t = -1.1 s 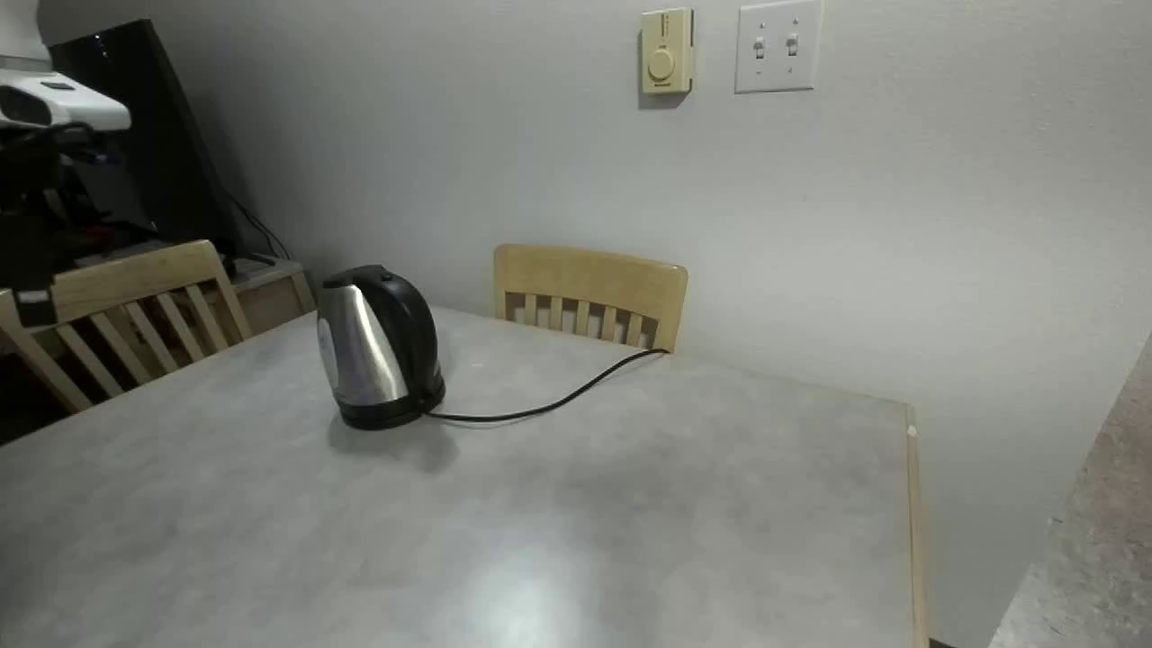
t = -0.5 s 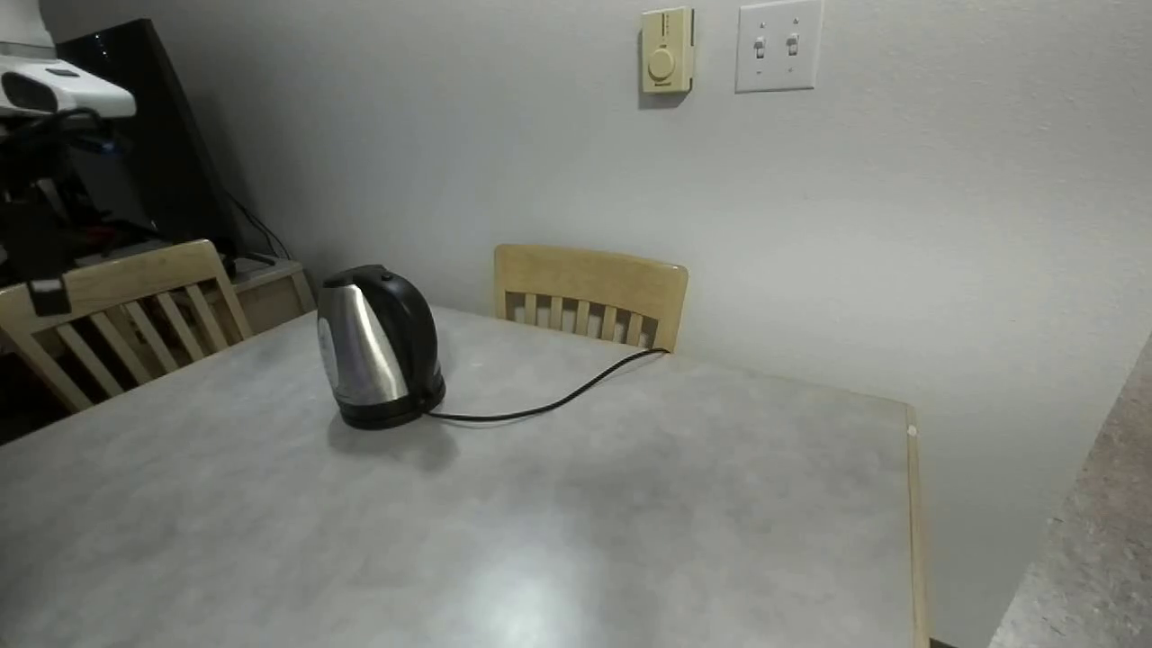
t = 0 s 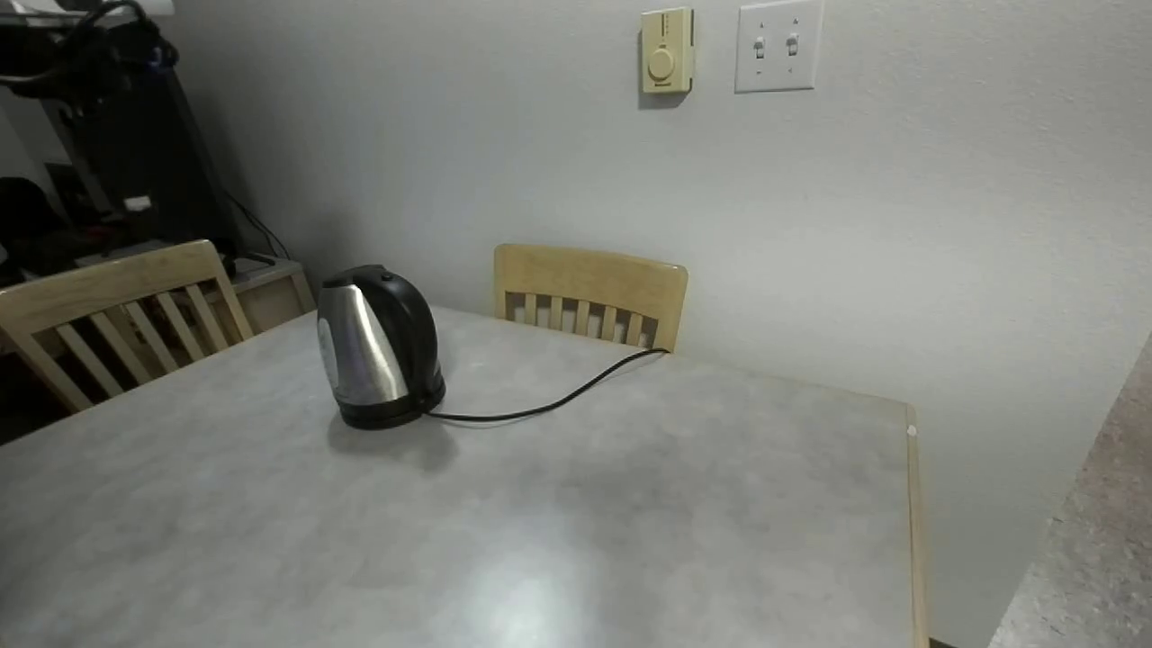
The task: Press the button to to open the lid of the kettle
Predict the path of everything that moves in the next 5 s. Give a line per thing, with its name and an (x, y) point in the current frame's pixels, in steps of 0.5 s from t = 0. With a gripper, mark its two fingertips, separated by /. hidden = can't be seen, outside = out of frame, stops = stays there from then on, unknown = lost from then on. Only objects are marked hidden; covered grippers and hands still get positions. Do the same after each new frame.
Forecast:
black robot gripper: (149, 236)/(146, 232) (243, 177)/(240, 174) (299, 160)/(295, 158) (358, 170)/(354, 169) (370, 203)/(366, 200) (379, 237)/(374, 234) (377, 263)/(372, 260) (378, 272)/(373, 269) (382, 269)/(377, 266) stops

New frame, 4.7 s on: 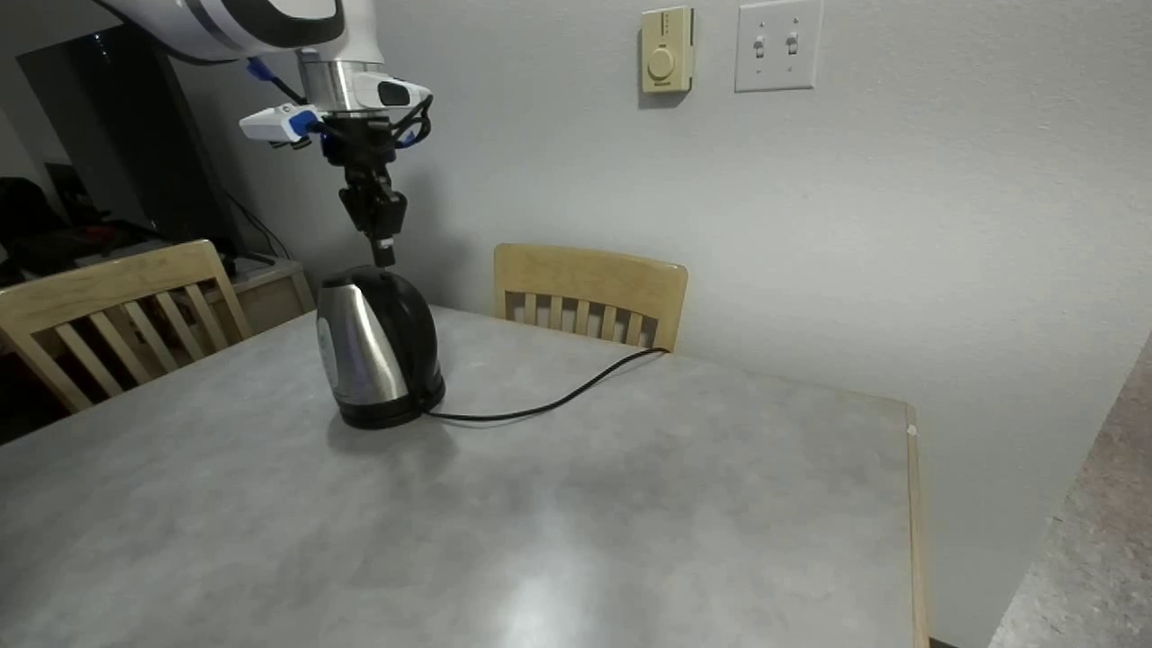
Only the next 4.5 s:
black kettle lid: (353, 275) (353, 275) (353, 275) (352, 271) (348, 250) stops
black robot gripper: (387, 265)/(382, 263) (388, 272)/(383, 270) (389, 279)/(383, 275) (387, 280)/(381, 276) (385, 282)/(380, 278) (382, 275)/(377, 271) (364, 238)/(358, 234) (355, 229)/(346, 226) (346, 221)/(334, 217) (338, 214)/(324, 211)

